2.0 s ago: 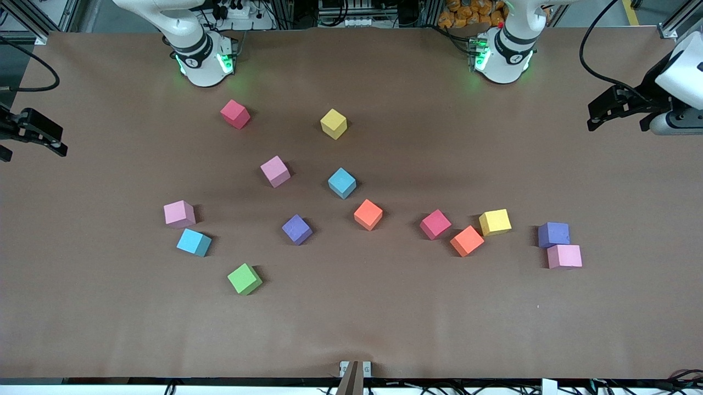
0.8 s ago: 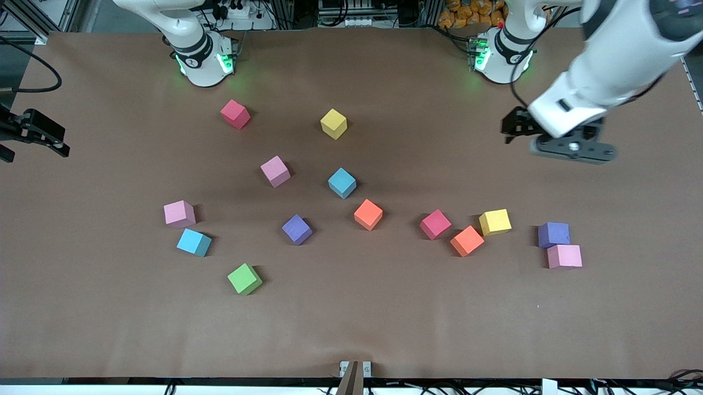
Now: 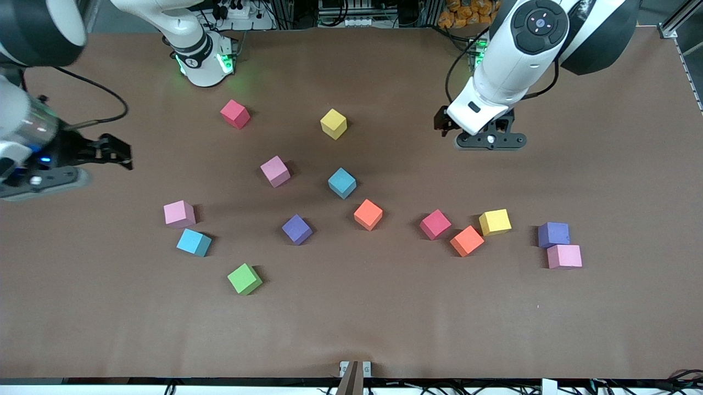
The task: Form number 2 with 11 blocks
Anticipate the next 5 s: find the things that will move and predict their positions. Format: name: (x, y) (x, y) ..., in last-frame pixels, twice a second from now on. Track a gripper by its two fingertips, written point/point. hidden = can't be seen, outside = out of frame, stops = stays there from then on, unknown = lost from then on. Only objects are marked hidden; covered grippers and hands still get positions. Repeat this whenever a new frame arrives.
robot's left gripper: (444, 134)/(482, 134) (416, 135)/(451, 129) (383, 131)/(414, 120) (359, 129)/(386, 115) (336, 117)/(359, 100) (328, 122)/(348, 104) (325, 126)/(344, 109) (322, 131)/(340, 113) (322, 132)/(340, 114) (326, 130)/(337, 119) (331, 127)/(344, 120)
robot's right gripper: (84, 176)/(129, 166) (138, 154)/(177, 139) (205, 136)/(244, 120) (210, 126)/(248, 113) (178, 146)/(216, 138) (189, 176)/(224, 170) (201, 190)/(234, 185) (203, 219)/(236, 211) (203, 273)/(233, 260) (222, 284)/(250, 270) (227, 286)/(255, 271)

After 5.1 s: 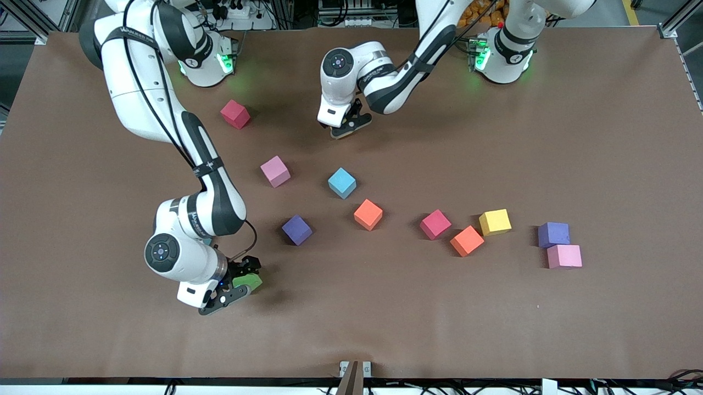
green cube: (245, 279) (245, 279) (245, 281) (246, 260) (252, 233) (256, 211) (259, 196) hidden hidden hidden hidden
robot's left gripper: (332, 126)/(346, 120) (349, 117)/(364, 117) (352, 112)/(367, 113) (346, 110)/(361, 109) (344, 113)/(359, 112) (345, 115)/(360, 115) (342, 116)/(364, 115) (340, 117)/(366, 115) (344, 125)/(373, 121) (380, 166)/(408, 155) (402, 193)/(427, 177)
robot's right gripper: (227, 286)/(255, 272) (228, 285)/(256, 271) (232, 284)/(250, 275) (230, 264)/(245, 252) (241, 232)/(254, 218) (237, 217)/(247, 200) (246, 205)/(254, 187) (251, 200)/(258, 182) (267, 178)/(273, 161) (297, 152)/(300, 135) (313, 131)/(316, 116)

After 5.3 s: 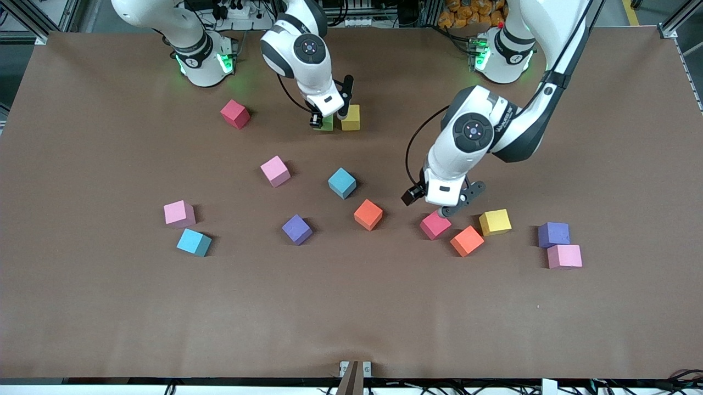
robot's left gripper: (410, 201)/(434, 183) (413, 206)/(436, 187) (402, 222)/(423, 201) (400, 233)/(420, 210) (416, 242)/(435, 218) (419, 244)/(438, 219) (423, 241)/(442, 217) (426, 233)/(447, 212) (428, 234)/(449, 214) (425, 236)/(446, 216) (424, 234)/(443, 216)
robot's right gripper: (319, 124)/(321, 110) (320, 125)/(323, 110) (325, 123)/(328, 109) (326, 124)/(329, 110) (329, 123)/(332, 109) (329, 125)/(333, 105) (328, 126)/(333, 103) (328, 124)/(333, 101) (324, 127)/(330, 102) (279, 160)/(296, 136) (235, 192)/(258, 172)

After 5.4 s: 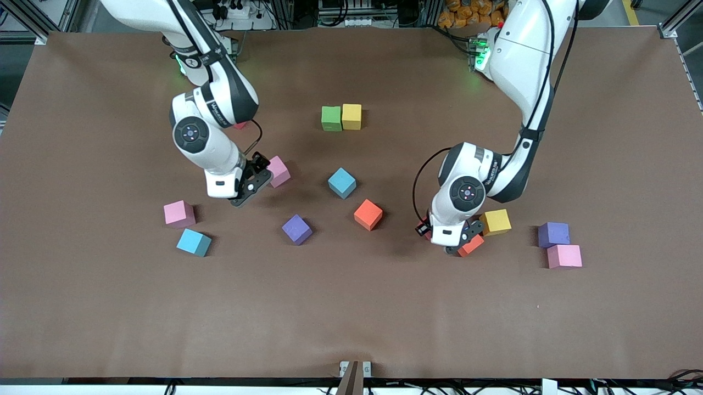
crimson cube: (435, 225) (427, 218) hidden (395, 162) (386, 149) (381, 139) (380, 133) (379, 126) (377, 122) stops
pink cube: (276, 171) (276, 171) (276, 171) (276, 171) (277, 172) (277, 172) (280, 172) (286, 173) (289, 174) stops
robot's left gripper: (423, 229)/(436, 218) (405, 219)/(421, 211) (396, 199)/(413, 197) (385, 166)/(403, 170) (379, 140)/(393, 149) (380, 130)/(390, 142) (379, 125)/(385, 138) (379, 119)/(383, 133) (377, 114)/(379, 127) stops
robot's right gripper: (242, 193)/(264, 173) (267, 179)/(288, 160) (263, 178)/(284, 159) (262, 175)/(284, 159) (264, 178)/(287, 163) (265, 178)/(287, 164) (269, 177)/(285, 168) (277, 175)/(293, 167) (281, 177)/(298, 169) stops

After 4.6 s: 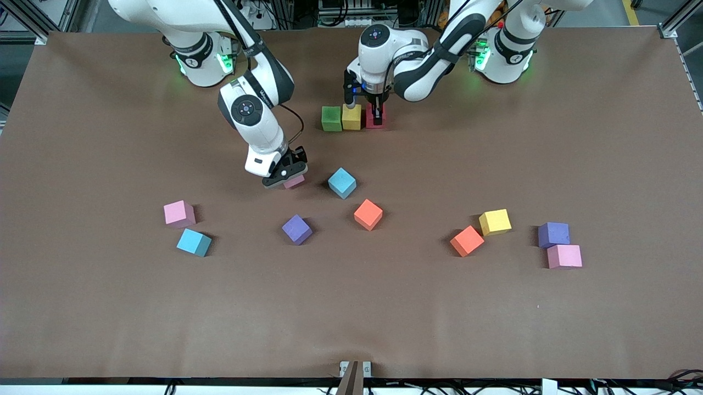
pink cube: (292, 176) (293, 176) (293, 177) (293, 180) (288, 183) (289, 182) (293, 178) (293, 177) (275, 186) (256, 195) hidden
robot's left gripper: (376, 110)/(377, 123) (373, 110)/(374, 124) (372, 112)/(373, 126) (371, 112)/(371, 126) (369, 107)/(370, 129) (368, 107)/(369, 130) (367, 108)/(369, 131) (367, 109)/(368, 131) (365, 106)/(368, 129) (365, 103)/(370, 126) (374, 131)/(389, 155)
robot's right gripper: (281, 177)/(298, 170) (282, 178)/(298, 170) (282, 179)/(299, 171) (284, 180)/(301, 173) (276, 184)/(295, 178) (277, 183)/(296, 178) (281, 181)/(300, 176) (286, 178)/(305, 173) (259, 189)/(279, 186) (243, 193)/(263, 191) (261, 187)/(281, 185)

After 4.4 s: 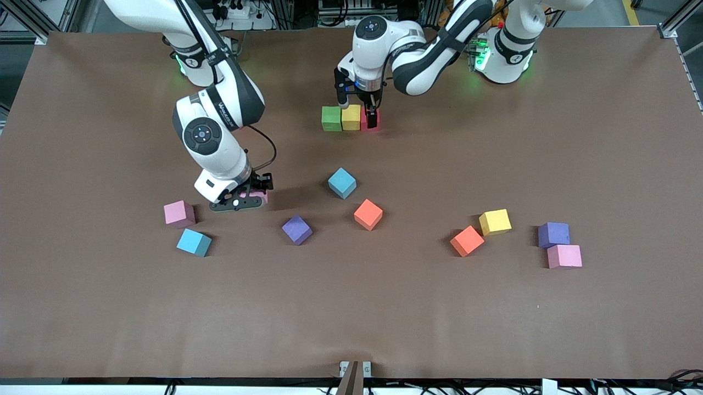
pink cube: (256, 195) hidden hidden hidden hidden hidden hidden hidden (371, 135) stops
robot's left gripper: (365, 104)/(370, 127) (370, 122)/(382, 146) (404, 164)/(427, 186) (440, 200)/(471, 217) (451, 215)/(484, 232) (459, 218)/(492, 234) (462, 220)/(495, 236) (462, 220)/(495, 235) (444, 229)/(476, 245) (393, 228)/(423, 246) (377, 220)/(405, 237)
robot's right gripper: (243, 194)/(263, 191) (253, 190)/(273, 188) (297, 166)/(317, 165) (343, 145)/(362, 146) (355, 148)/(373, 149) (362, 140)/(380, 139) (362, 139)/(379, 139) (362, 137)/(379, 136) (361, 136)/(379, 135) (359, 134)/(385, 133) (356, 139)/(383, 138)

